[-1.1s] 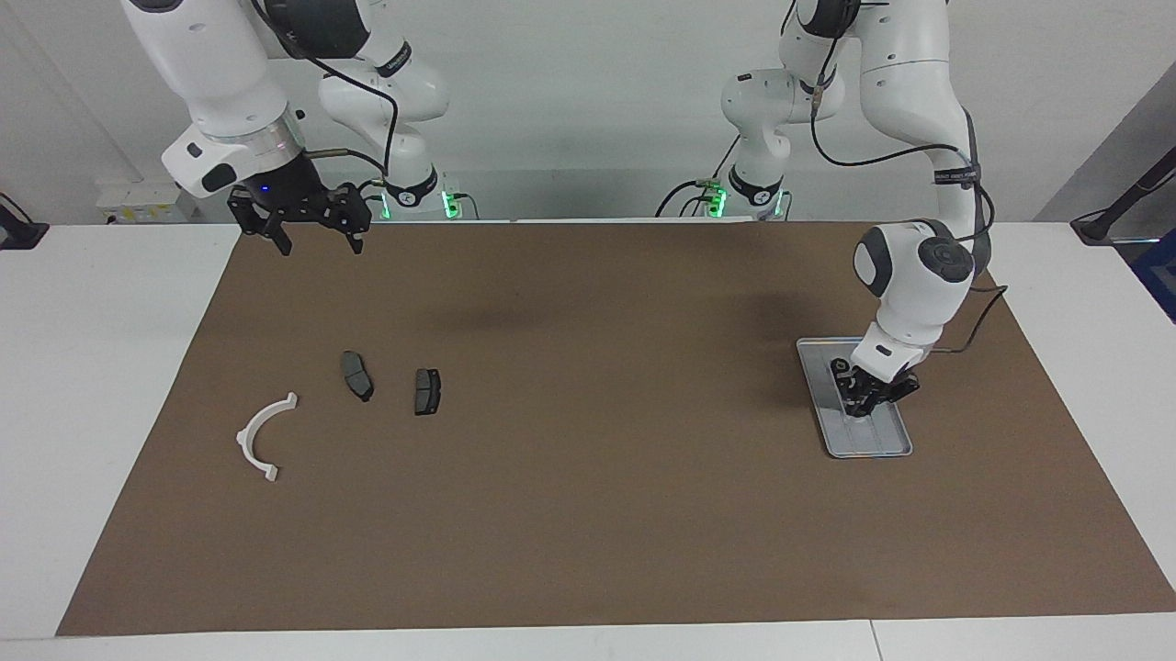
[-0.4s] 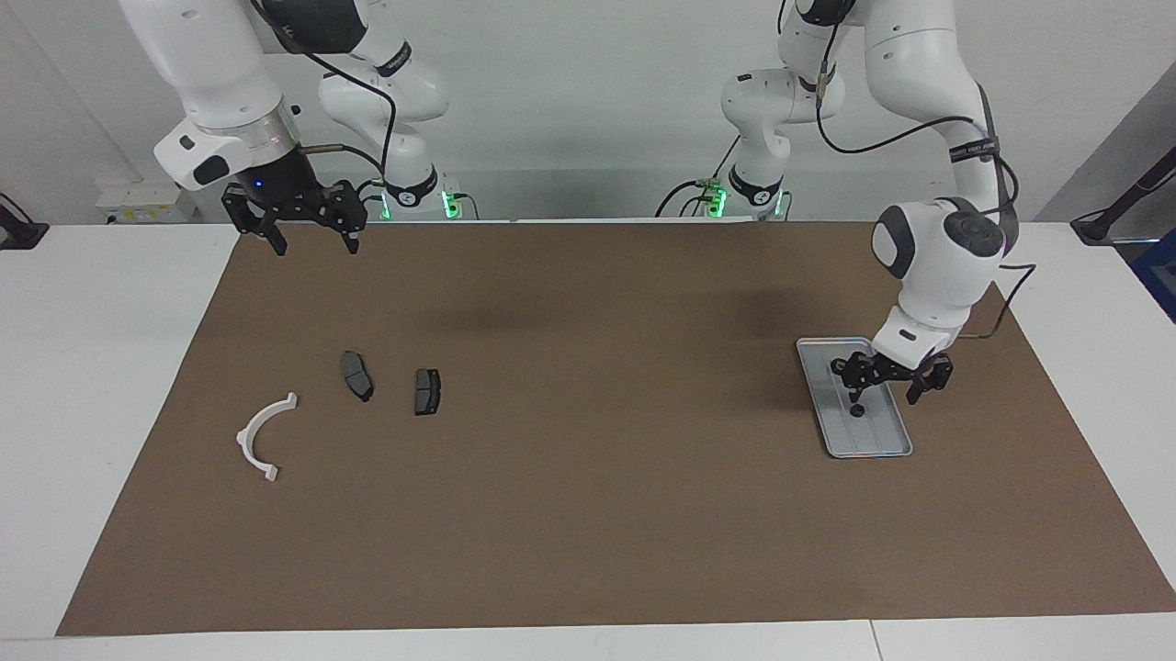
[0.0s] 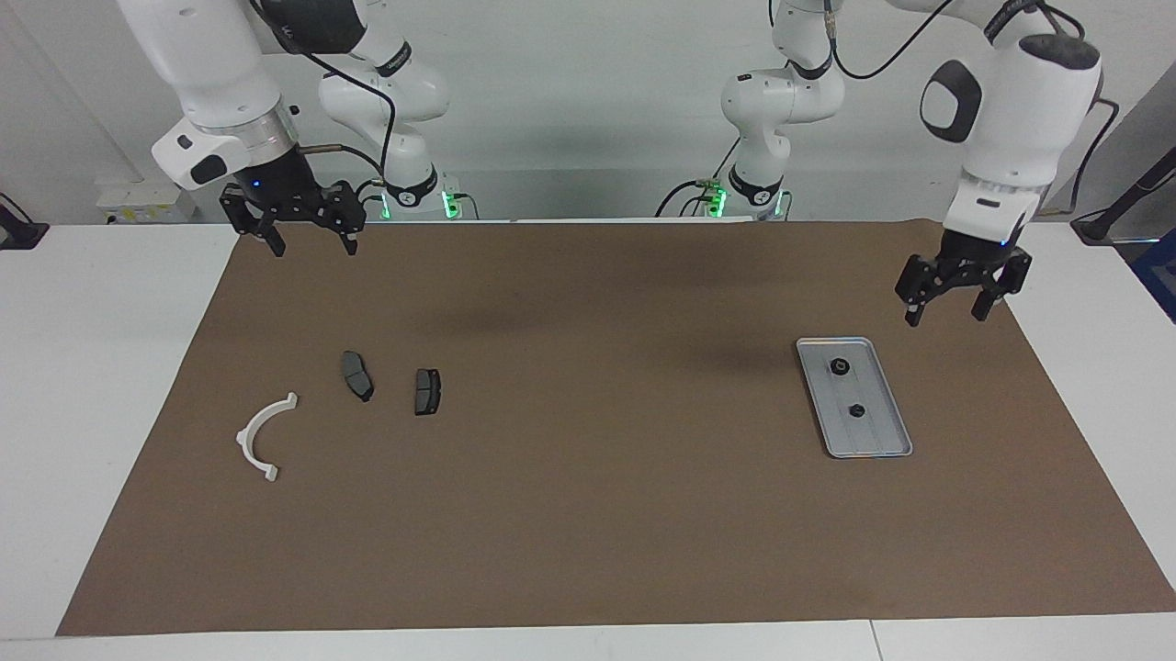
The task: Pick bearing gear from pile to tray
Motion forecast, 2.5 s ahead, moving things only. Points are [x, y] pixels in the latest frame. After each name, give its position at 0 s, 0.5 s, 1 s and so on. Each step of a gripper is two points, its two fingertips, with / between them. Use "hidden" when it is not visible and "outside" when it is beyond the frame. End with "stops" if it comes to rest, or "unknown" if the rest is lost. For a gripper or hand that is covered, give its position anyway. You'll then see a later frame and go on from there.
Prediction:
robot's left gripper: [915, 323]/[977, 317] [898, 239]/[960, 235] [861, 250]/[924, 249] [866, 242]/[928, 241] [864, 240]/[927, 239] [855, 240]/[918, 241]

